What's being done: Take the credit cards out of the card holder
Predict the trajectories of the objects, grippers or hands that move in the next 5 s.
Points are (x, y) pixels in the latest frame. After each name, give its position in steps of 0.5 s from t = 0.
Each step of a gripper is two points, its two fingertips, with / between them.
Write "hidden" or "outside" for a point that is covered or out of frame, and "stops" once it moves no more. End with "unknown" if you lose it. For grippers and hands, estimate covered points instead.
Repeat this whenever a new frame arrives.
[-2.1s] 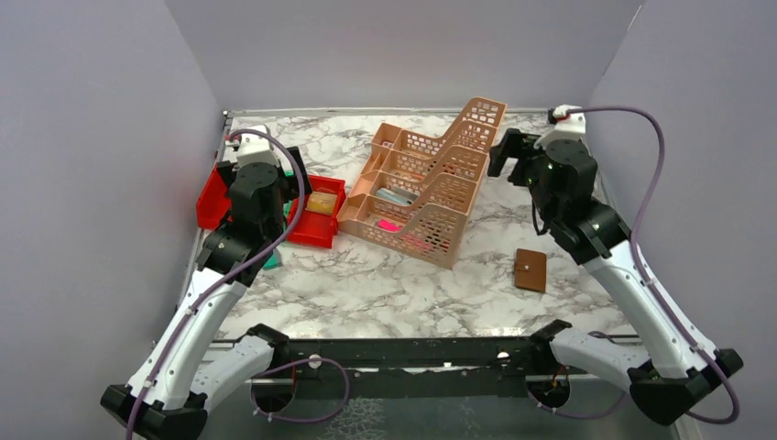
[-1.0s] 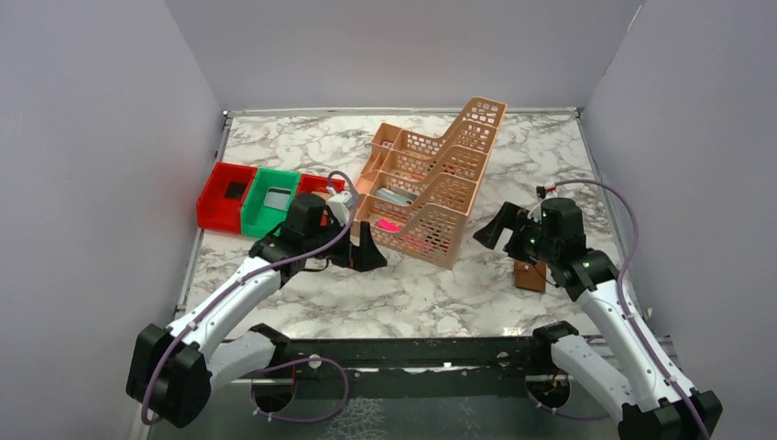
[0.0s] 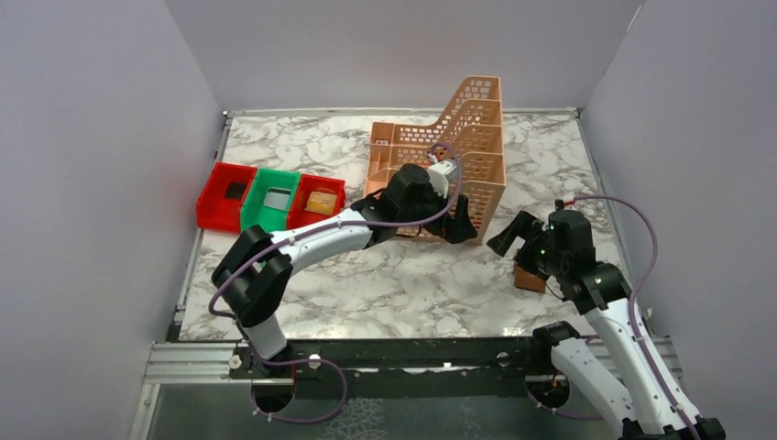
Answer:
peach mesh file organizer: (442, 165) (445, 162) (446, 162) (447, 162) (445, 157) (437, 140) (431, 129) stops
red bin with black card: (226, 197) (226, 197) (226, 197) (226, 197) (226, 197) (226, 197) (226, 197) (226, 197) (226, 197) (238, 203) (260, 215)
green bin with grey card: (271, 203) (271, 203) (271, 203) (271, 203) (271, 203) (271, 203) (271, 203) (271, 203) (271, 203) (284, 210) (308, 221)
red bin with gold card: (316, 212) (316, 212) (316, 212) (316, 212) (316, 212) (316, 212) (316, 212) (316, 212) (316, 212) (330, 217) (355, 226)
robot's left gripper: (451, 216)/(475, 230) (439, 221)/(463, 236) (367, 219)/(399, 227) (321, 226)/(354, 222) (316, 231)/(350, 226) (316, 231)/(350, 227) (313, 233)/(347, 228) (289, 236)/(324, 225) (269, 239)/(303, 224) (268, 240)/(303, 226) (273, 241)/(308, 228)
robot's right gripper: (491, 241)/(519, 258) (474, 246)/(500, 255) (444, 264)/(465, 269) (423, 249)/(449, 255) (418, 208)/(447, 220) (396, 190)/(426, 201) (389, 181)/(419, 191) (358, 206)/(387, 206) (322, 210)/(354, 212) (339, 219)/(371, 221) (368, 233)/(401, 236)

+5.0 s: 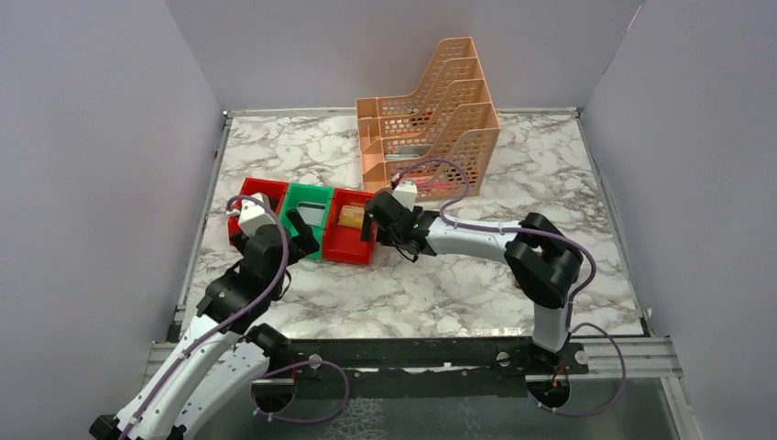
red bin with black card: (257, 213) (303, 242) (342, 248) (357, 246) (368, 229) stops
green bin with grey card: (305, 220) (350, 233) (388, 235) (402, 233) (415, 225) stops
red bin with gold card: (352, 226) (397, 225) (435, 222) (448, 221) (463, 220) stops
brown leather card holder: hidden (531, 270) (531, 270) (531, 270) (531, 270) (531, 270) (531, 270) (531, 270) (529, 271) (519, 273) (507, 272)
robot's left gripper: (273, 241)/(308, 228) (288, 243)/(323, 232) (301, 249)/(334, 240) (333, 243)/(362, 239) (345, 222)/(373, 220) (345, 210)/(373, 208) (345, 206)/(374, 205) (336, 203)/(368, 201) (329, 227)/(359, 225) (332, 244)/(359, 242) (338, 253)/(364, 252)
robot's right gripper: (366, 232)/(399, 236) (413, 225)/(444, 234) (449, 225)/(479, 237) (458, 224)/(488, 237) (454, 221)/(483, 232) (451, 212)/(480, 224) (454, 213)/(483, 225) (513, 217)/(540, 239) (525, 248)/(547, 274) (516, 262)/(531, 282) (493, 273)/(505, 285)

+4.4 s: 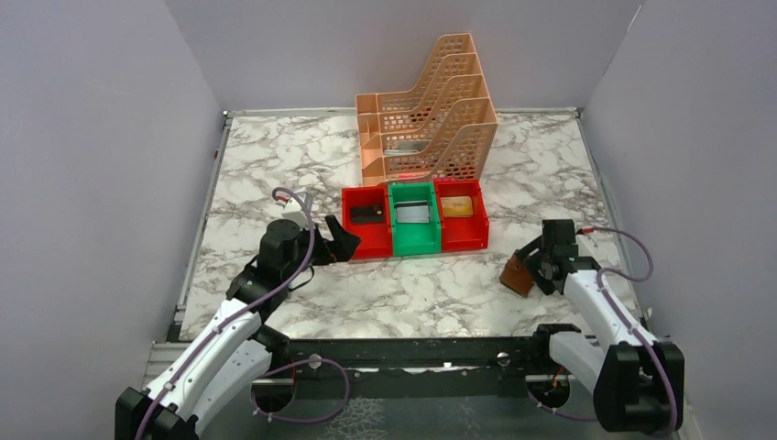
brown leather card holder: (521, 273) (509, 272) (497, 270) (493, 269) (493, 269) (489, 267) (470, 270) (436, 286) (426, 296) stops
robot's left gripper: (331, 240)/(359, 237) (338, 252)/(363, 251) (341, 255)/(366, 255) (345, 260)/(368, 259) (346, 259)/(370, 258) (346, 256)/(369, 256) (346, 259)/(369, 258) (367, 274)/(390, 279) (395, 294)/(409, 300) (423, 286)/(435, 293) (419, 288)/(434, 297)
robot's right gripper: (520, 258)/(536, 281) (497, 270)/(508, 283) (479, 283)/(492, 292) (483, 281)/(508, 301) (502, 271)/(521, 291) (496, 269)/(504, 279) (481, 280)/(482, 281) (449, 292)/(450, 293) (437, 292)/(449, 290) (450, 298)/(463, 299) (453, 296)/(465, 299)

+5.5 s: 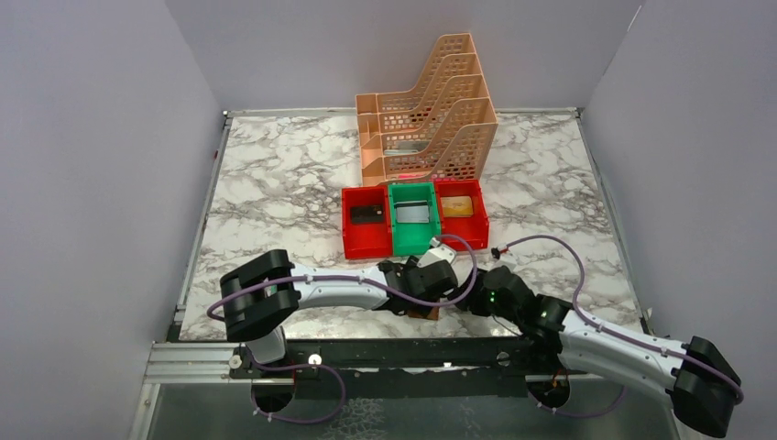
robot's left gripper: (408, 290)/(424, 301) (419, 291)/(424, 294) (415, 289)/(418, 291) (412, 285)/(413, 285) (389, 276)/(391, 277) (384, 283)/(394, 288) (391, 285)/(402, 288) (404, 287)/(407, 288) (404, 284)/(404, 284) (399, 285)/(399, 285) (416, 285)/(416, 285)
robot's right gripper: (450, 296)/(461, 299) (440, 293)/(452, 298) (433, 288)/(436, 289) (435, 288)/(435, 288) (432, 287)/(433, 287) (437, 290)/(438, 290) (439, 291)/(440, 291) (439, 291)/(440, 291) (430, 293)/(446, 294) (428, 284)/(456, 285) (432, 281)/(458, 282)

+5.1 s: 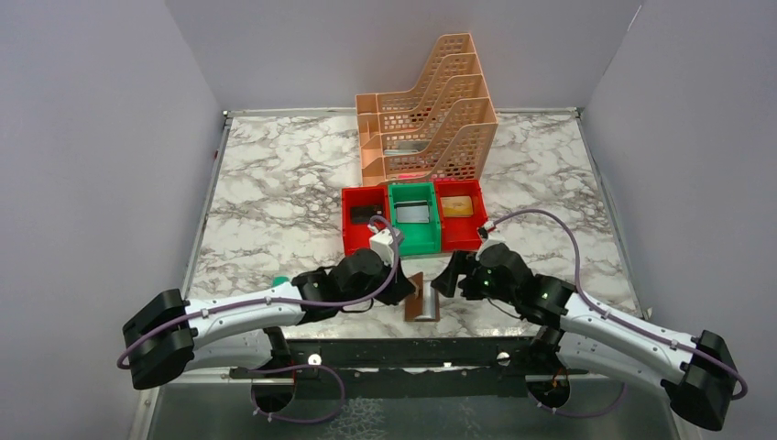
brown leather card holder: (421, 298) (414, 298) (408, 299) stops
robot's left gripper: (413, 286)/(413, 286) (374, 293)/(374, 293) (367, 299)/(367, 299) stops
robot's right gripper: (433, 283)/(457, 284) (422, 294)/(436, 294) (417, 305)/(430, 305) (409, 294)/(426, 294) (399, 294)/(413, 293) (384, 302)/(397, 300) (365, 304)/(384, 299) (374, 295)/(395, 291) (406, 298)/(430, 296) stops

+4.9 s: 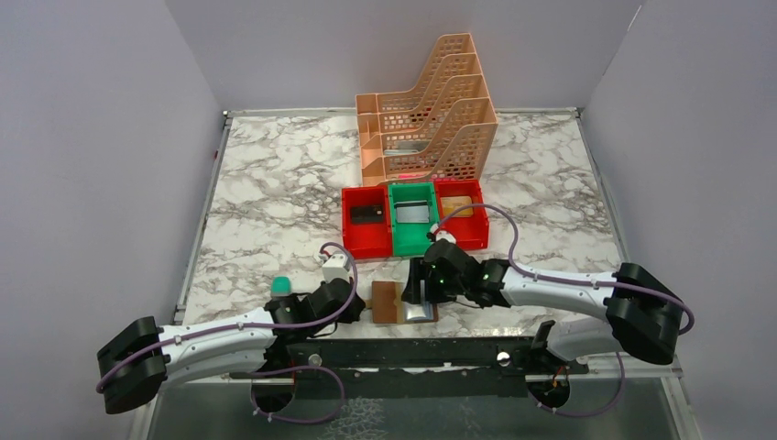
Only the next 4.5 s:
robot's left gripper: (363, 303)/(363, 303) (364, 302)/(364, 302) (365, 302)/(365, 302) (369, 301)/(369, 301) (368, 301)/(368, 301) (371, 301)/(371, 301) (368, 302)/(372, 302) (364, 298)/(372, 299) (379, 297)/(381, 297) (386, 297)/(386, 297)
robot's right gripper: (403, 297)/(425, 295) (406, 299)/(428, 297) (400, 301)/(420, 299) (391, 302)/(410, 300) (386, 300)/(405, 297) (378, 298)/(398, 294) (373, 309)/(389, 306) (377, 308)/(390, 306) (390, 306)/(392, 306) (393, 303)/(396, 303)

